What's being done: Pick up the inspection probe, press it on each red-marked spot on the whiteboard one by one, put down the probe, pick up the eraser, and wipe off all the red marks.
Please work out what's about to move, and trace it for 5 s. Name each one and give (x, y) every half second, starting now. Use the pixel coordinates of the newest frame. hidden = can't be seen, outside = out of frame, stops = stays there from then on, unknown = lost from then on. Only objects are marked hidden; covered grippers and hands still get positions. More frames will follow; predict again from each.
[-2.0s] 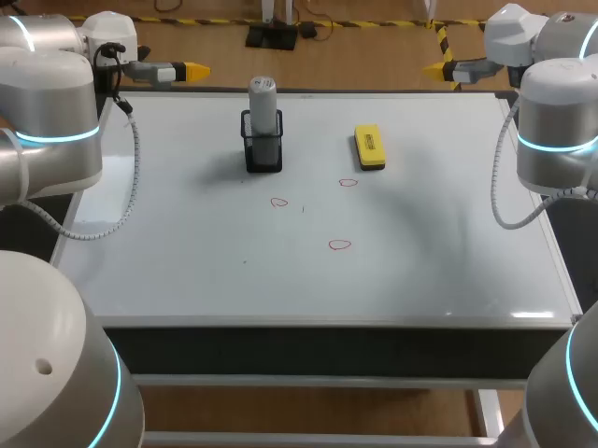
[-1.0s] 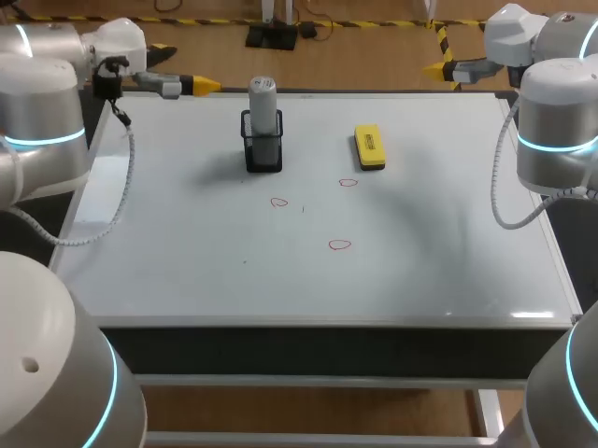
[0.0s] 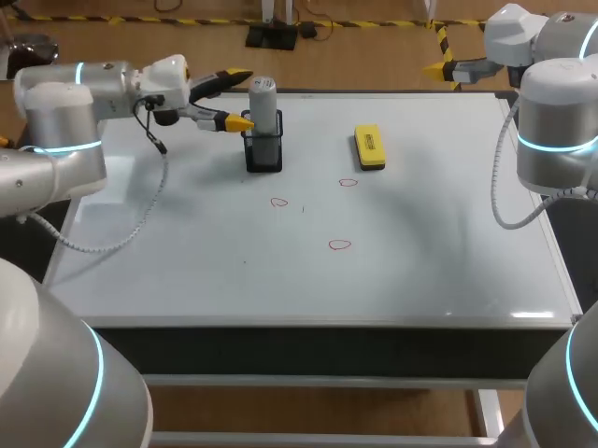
gray inspection probe: (264, 120) (264, 120) (264, 120) (265, 120) (267, 120) (269, 119) (267, 111) (259, 94) (247, 76) (213, 72) (181, 86)
robot's left gripper: (252, 95) (273, 96) (280, 102) (280, 99) (282, 100) (284, 100) (281, 93) (272, 75) (266, 50) (222, 47) (187, 66)

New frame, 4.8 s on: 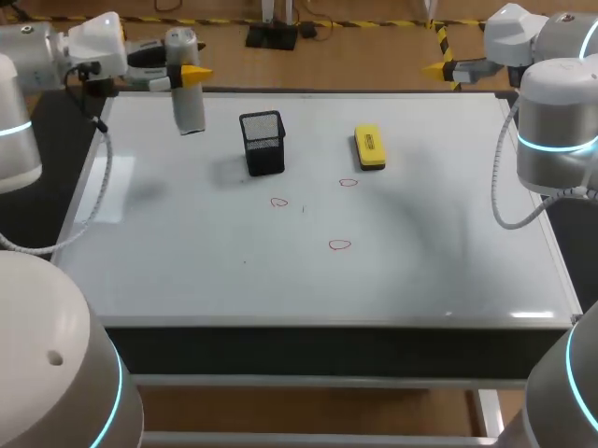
gray inspection probe: (186, 81) (172, 94) (162, 104) stops
robot's left gripper: (198, 57) (180, 77) (173, 80) stops
robot's right gripper: (453, 50) (453, 50) (453, 49) (427, 50) (399, 69) (396, 69) (365, 82) (362, 101) (366, 120) (366, 135) (375, 143)

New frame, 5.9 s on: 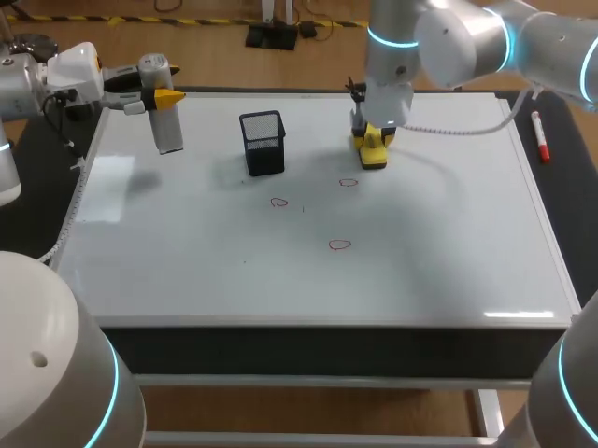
gray inspection probe: (162, 104) (162, 104) (162, 104) (162, 104) (179, 104) (225, 111) (254, 127) (256, 141) (265, 150) (272, 159) (270, 162)
yellow whiteboard eraser: (373, 146) (396, 130) (437, 128) (463, 133) (468, 134) stops
robot's left gripper: (173, 80) (173, 80) (173, 80) (173, 80) (179, 81) (244, 90) (269, 103) (271, 119) (280, 129) (285, 139) (285, 141)
robot's right gripper: (372, 144) (392, 125) (439, 127) (466, 132) stops

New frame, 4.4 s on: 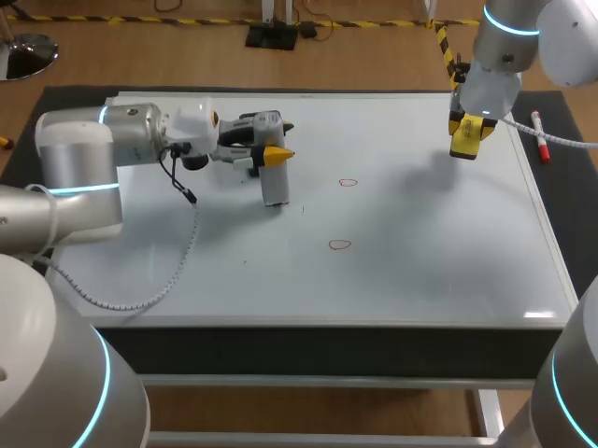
gray inspection probe: (272, 158) (270, 162) (271, 162) (272, 161) (249, 156) (209, 154) (167, 155) (153, 153) stops
yellow whiteboard eraser: (468, 134) (468, 134) (468, 134) (468, 134) (468, 134) (468, 134) (468, 134) (471, 134) (403, 155) (354, 169) (310, 183)
robot's left gripper: (285, 137) (284, 141) (286, 142) (286, 142) (270, 132) (215, 136) (175, 133) (163, 129) stops
robot's right gripper: (468, 133) (468, 133) (468, 133) (468, 133) (468, 133) (468, 133) (468, 133) (470, 132) (399, 152) (357, 182) (306, 191)

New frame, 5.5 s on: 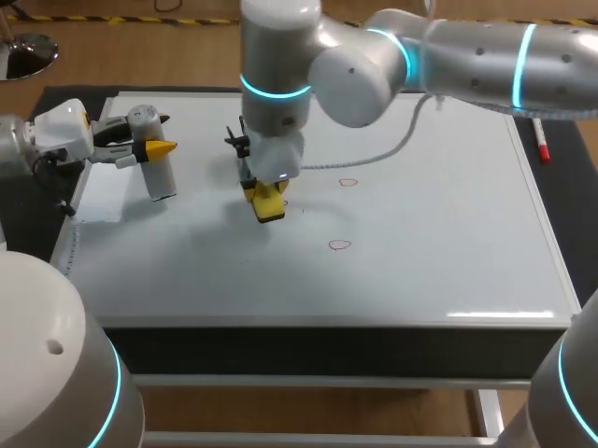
gray inspection probe: (153, 153) (153, 153) (153, 153) (153, 153) (153, 153) (153, 153) (153, 153) (153, 153) (153, 153) (153, 153) (168, 156)
yellow whiteboard eraser: (266, 196) (271, 198) (276, 201) (287, 196) (302, 187) (334, 165) (387, 140) (426, 133) (452, 136) (468, 138) (468, 138)
robot's left gripper: (163, 129) (163, 129) (163, 129) (163, 129) (163, 129) (163, 129) (163, 129) (163, 129) (163, 129) (163, 129) (176, 133)
robot's right gripper: (265, 194) (262, 201) (274, 202) (290, 198) (302, 191) (330, 164) (385, 138) (438, 129) (465, 136) stops

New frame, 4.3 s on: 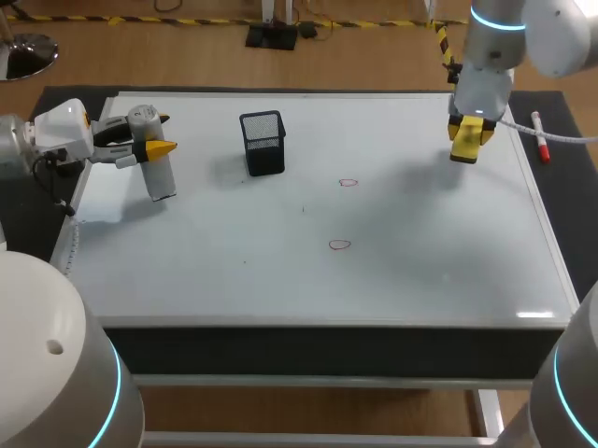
gray inspection probe: (153, 153) (153, 154) (191, 158) (243, 156) (284, 156) (316, 152) (337, 145) (348, 141) (352, 139) stops
robot's left gripper: (163, 129) (164, 130) (201, 135) (255, 132) (299, 133) (333, 128) (353, 118) (362, 116) (366, 116) stops

